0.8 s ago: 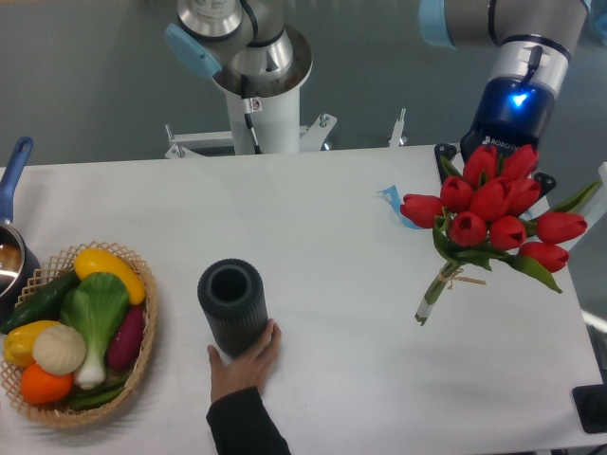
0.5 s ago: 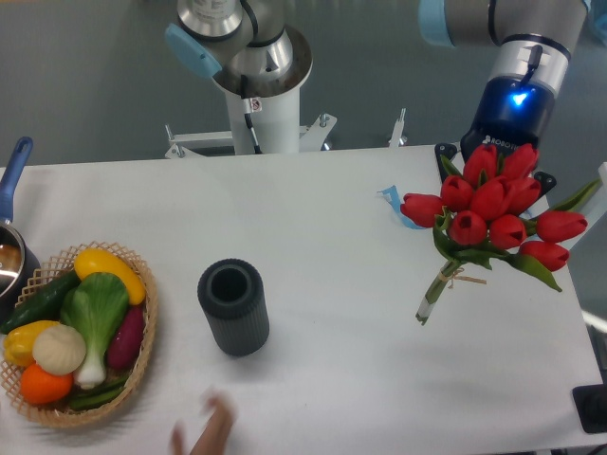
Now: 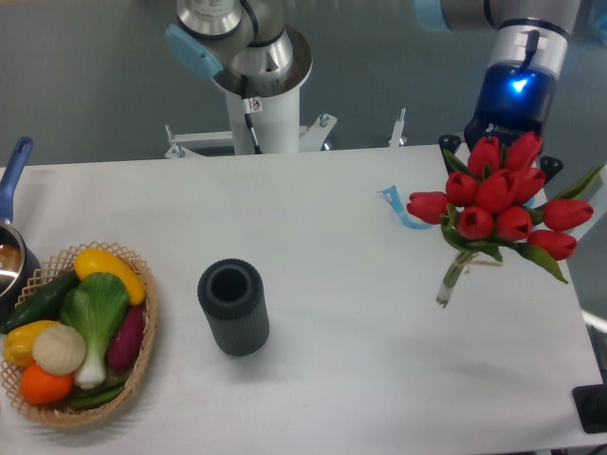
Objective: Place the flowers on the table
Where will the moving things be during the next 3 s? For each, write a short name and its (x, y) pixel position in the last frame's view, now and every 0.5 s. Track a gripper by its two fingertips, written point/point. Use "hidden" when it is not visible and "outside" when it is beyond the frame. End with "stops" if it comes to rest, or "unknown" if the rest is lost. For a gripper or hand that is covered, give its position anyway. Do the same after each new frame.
red tulip bouquet: (498, 210) (491, 239) (450, 287) (408, 336) (390, 357) stops
gripper: (485, 235)/(462, 229) (503, 229)/(480, 228) (440, 285)/(423, 280) (419, 333)/(406, 325) (432, 349)/(388, 321) (489, 317)/(431, 296) (518, 215)/(466, 185)

